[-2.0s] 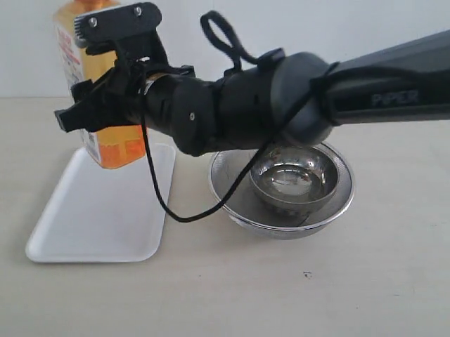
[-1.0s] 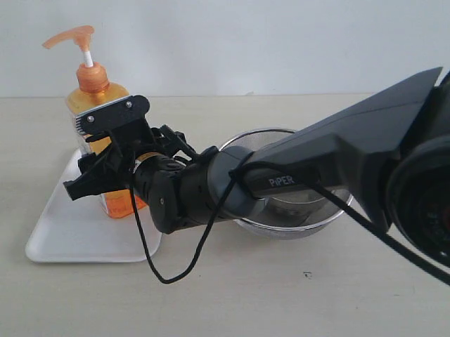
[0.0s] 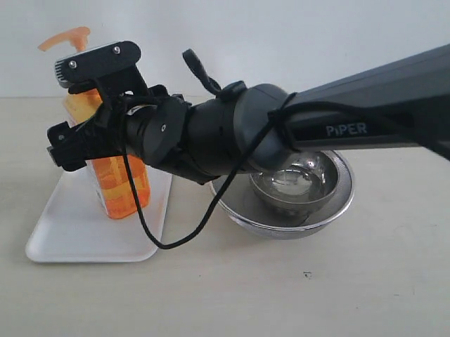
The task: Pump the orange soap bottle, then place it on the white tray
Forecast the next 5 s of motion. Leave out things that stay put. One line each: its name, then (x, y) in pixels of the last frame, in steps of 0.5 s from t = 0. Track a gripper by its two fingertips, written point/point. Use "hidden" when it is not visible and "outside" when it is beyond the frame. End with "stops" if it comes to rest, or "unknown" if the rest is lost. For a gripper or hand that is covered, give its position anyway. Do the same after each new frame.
orange soap pump bottle: (105, 137) (105, 137) (105, 137) (105, 137) (105, 137) (105, 137) (105, 137) (105, 137) (102, 137) (97, 136) (96, 135)
robot's left gripper: outside outside outside outside outside (18, 125)/(22, 124) (41, 137)/(44, 137) (51, 143)/(55, 144) (58, 136)/(61, 137) (65, 131)/(68, 131) (65, 131)/(68, 131)
robot's right gripper: (64, 134)/(132, 103) (67, 150)/(136, 115) (115, 146)/(133, 135) (182, 108)/(182, 108) (176, 112)/(176, 112) (174, 106)/(174, 106) (156, 115)/(156, 115) (151, 126)/(151, 126) (140, 135)/(140, 135) (134, 144)/(134, 144) (115, 156)/(115, 156)

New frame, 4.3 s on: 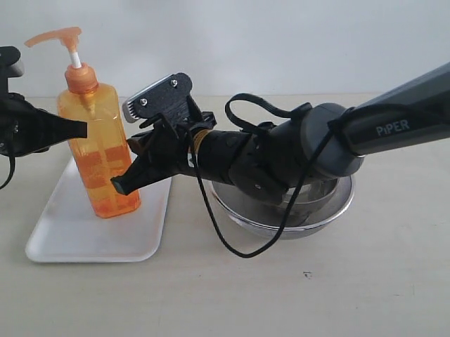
robot's left gripper: (60, 135)/(63, 135) (65, 131)/(68, 131) (65, 131)/(68, 131) (33, 126)/(37, 126) (30, 126)/(33, 126) outside/(2, 148) (2, 189)/(4, 190) (1, 237)/(3, 240) (17, 261)/(18, 264) (17, 261)/(18, 264) outside
robot's right gripper: (132, 142)/(132, 142) (121, 153)/(121, 153) (114, 156)/(114, 156) (156, 137)/(156, 137) (242, 87)/(242, 87) (316, 81)/(316, 81) (368, 116)/(368, 116) (374, 163)/(374, 163) (364, 199)/(364, 199) stops

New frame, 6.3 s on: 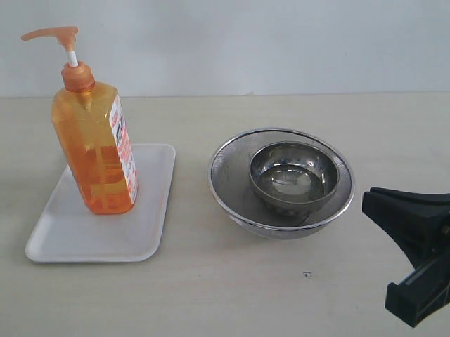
robot's right gripper: (364, 200)/(364, 200) (364, 200)/(364, 200) (364, 200)/(364, 200) (364, 200)/(364, 200) (364, 200)/(364, 200) (364, 200)/(364, 200) (364, 200)/(364, 200) (403, 179)/(403, 179) outside outside outside

